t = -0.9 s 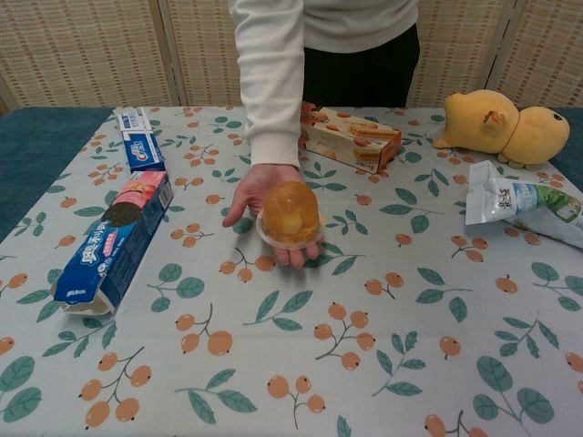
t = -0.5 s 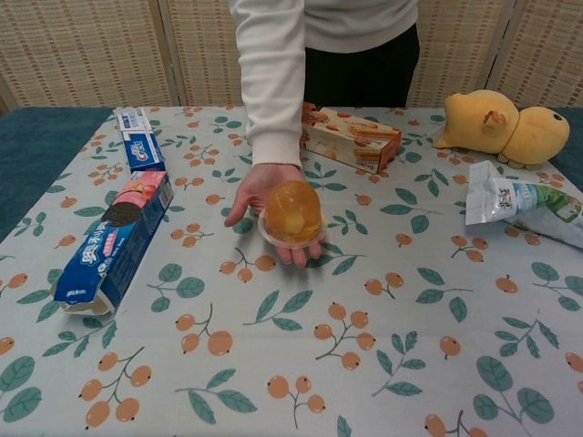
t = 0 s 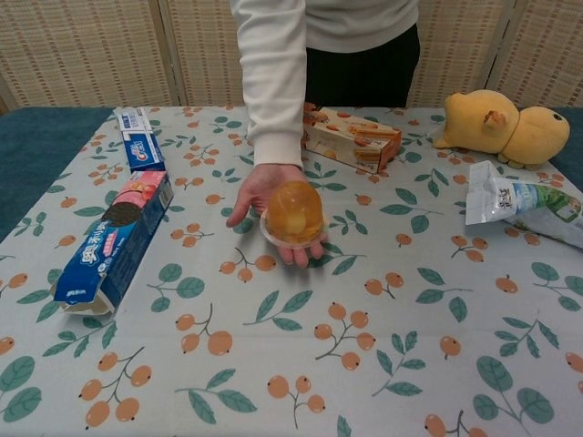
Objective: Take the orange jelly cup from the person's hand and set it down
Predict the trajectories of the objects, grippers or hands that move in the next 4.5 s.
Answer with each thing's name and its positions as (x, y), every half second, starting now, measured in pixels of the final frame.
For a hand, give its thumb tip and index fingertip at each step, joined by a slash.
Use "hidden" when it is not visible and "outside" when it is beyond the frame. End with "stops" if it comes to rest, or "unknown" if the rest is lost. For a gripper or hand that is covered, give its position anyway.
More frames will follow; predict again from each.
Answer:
orange jelly cup: (294, 215) (292, 215) (293, 212) (292, 210) (289, 205) (327, 178) (399, 170) (412, 206) (405, 212) (405, 212)
human hand: (229, 225)/(289, 262) (226, 225)/(286, 263) (223, 223)/(287, 261) (220, 222)/(286, 259) (217, 221)/(283, 254) (215, 219)/(281, 249) (214, 217)/(280, 248) (214, 216)/(282, 246) stops
five-fingered robot hand: outside (467, 185)/(398, 91) (375, 207)/(312, 124) (310, 224)/(257, 157) (293, 222)/(253, 177) (329, 194)/(299, 158) (403, 186)/(371, 149) (430, 197)/(394, 161) (445, 169)/(402, 128) outside

